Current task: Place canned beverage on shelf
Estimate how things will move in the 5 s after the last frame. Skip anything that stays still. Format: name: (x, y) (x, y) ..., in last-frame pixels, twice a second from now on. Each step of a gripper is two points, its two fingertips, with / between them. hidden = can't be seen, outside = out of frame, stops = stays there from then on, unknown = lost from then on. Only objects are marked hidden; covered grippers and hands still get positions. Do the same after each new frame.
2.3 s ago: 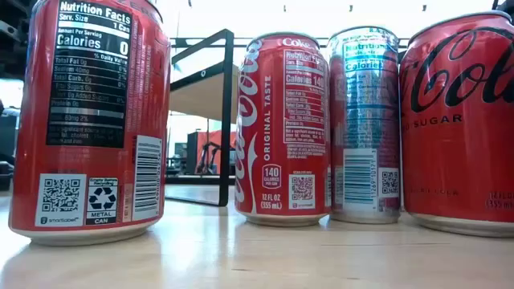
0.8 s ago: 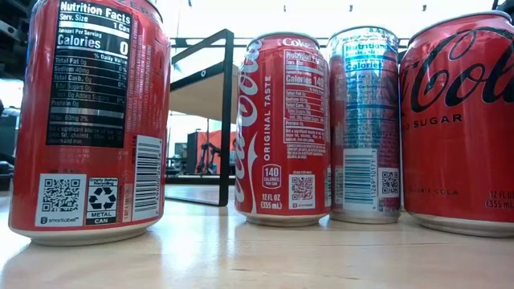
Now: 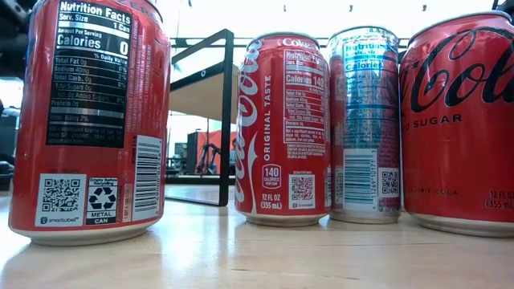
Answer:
red Coke Zero can with black nutrition label: (93, 116) (93, 116) (93, 116) (93, 116) (93, 116) (93, 116) (93, 116) (93, 116) (95, 117) (98, 119) (103, 121)
robot's left gripper: (129, 69)/(112, 47) (101, 34)/(69, 2) (116, 39)/(87, 6) outside outside (162, 4)/outside (131, 11)/outside (143, 30)/outside (138, 70)/outside (144, 70)/(117, 5) (142, 102)/(113, 72)
robot's right gripper: (388, 60)/(388, 87) (389, 52)/(389, 80) (397, 28)/(388, 68) (391, 32)/(382, 70) (372, 32)/(366, 62) (368, 39)/(366, 61) (374, 16)/(373, 38) (374, 17)/(375, 38) (375, 18)/(375, 40) (375, 19)/(375, 41) (374, 25)/(374, 45)

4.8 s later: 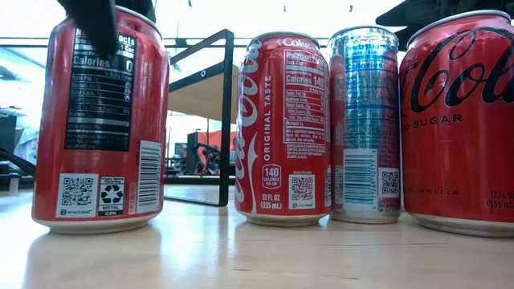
red Coke Zero can with black nutrition label: (102, 120) (104, 121) (102, 55) (192, 11) (224, 17) (204, 36) (178, 53) stops
robot's left gripper: (141, 95)/(110, 61) (138, 102)/(116, 73) (141, 36)/outside outside (232, 21)/outside (201, 26)/(199, 6) (184, 54)/(180, 38) (188, 55)/(184, 37) (200, 34)/(199, 12) outside outside

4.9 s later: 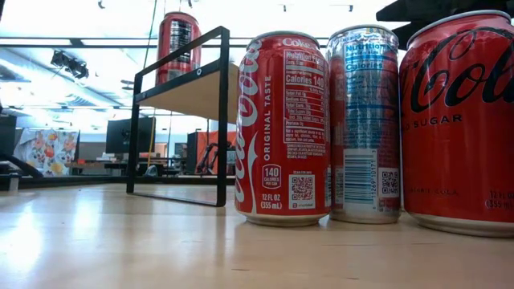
robot's left gripper: outside outside outside outside (338, 22)/outside (342, 51)/(369, 10) (342, 51)/(366, 6) (337, 56)/(360, 11) (339, 57)/(363, 7) (347, 59)/(377, 12) (354, 83)/(385, 42)
robot's right gripper: (375, 17)/(373, 41) (373, 19)/(373, 42) (371, 24)/(371, 46) stops

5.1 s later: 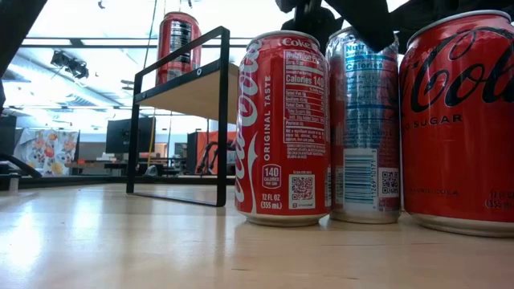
slim silver and blue can: (365, 124) (357, 95) (347, 64) (329, 32) (276, 18) (239, 37) (221, 58) (218, 63) (220, 63) stops
robot's left gripper: (354, 82)/(382, 44) (347, 77)/(364, 53) (333, 35)/(345, 13) (319, 2)/outside outside (242, 27)/(246, 14) (220, 51)/(227, 38) (219, 54)/(226, 41) (223, 49)/(231, 33) (224, 49)/(231, 33) (232, 23)/(240, 4)
robot's right gripper: (372, 27)/(372, 47) (372, 27)/(372, 47) (374, 24)/(374, 45) (382, 18)/(380, 39) stops

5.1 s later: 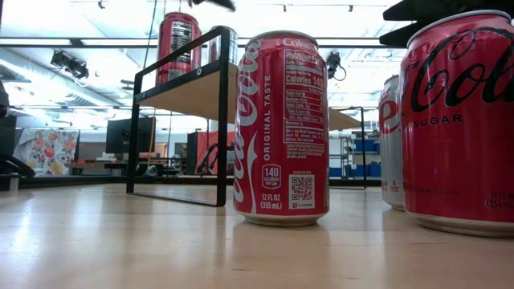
red Coca-Cola Original Taste can: (281, 129) (281, 129) (281, 129) (281, 129) (294, 107) (307, 84) (313, 60) (309, 33) (307, 22) (295, 30) (283, 38)
robot's left gripper: (240, 7)/outside outside outside (300, 43)/outside (301, 74)/(282, 42) (296, 86)/(276, 63) outside (306, 9)/outside (299, 2)/outside (274, 30)/(277, 19) (270, 39)/(275, 25)
robot's right gripper: (382, 16)/(379, 40) (381, 19)/(379, 41) (379, 20)/(378, 42) (379, 20)/(378, 42) (379, 22)/(377, 44) (378, 25)/(377, 47) (378, 25)/(377, 47) (378, 25)/(377, 47) (380, 26)/(377, 50) (380, 34)/(378, 58) (381, 36)/(378, 61)

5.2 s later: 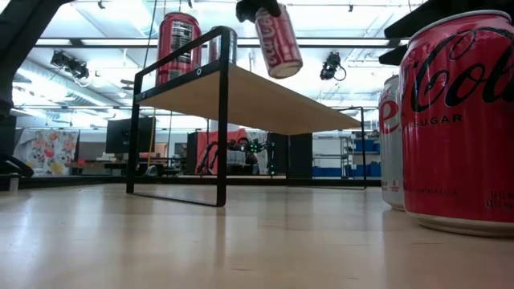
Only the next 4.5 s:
red Coca-Cola Original Taste can: (279, 41) (282, 49) (281, 61) (283, 63) (283, 63) (283, 63) (282, 64) (279, 65) (277, 67) (275, 68)
robot's left gripper: (276, 31)/(279, 15) (281, 49)/(283, 34) (284, 50)/(284, 39) (288, 46)/(289, 38) (295, 12)/(297, 2) outside outside outside outside outside
robot's right gripper: (383, 34)/(379, 60) (383, 30)/(378, 58) (383, 33)/(378, 60) (383, 33)/(378, 60) (383, 34)/(379, 61) (370, 43)/(370, 66) (337, 47)/(344, 63) (301, 64)/(316, 73) (285, 75)/(303, 83) (282, 76)/(301, 83)

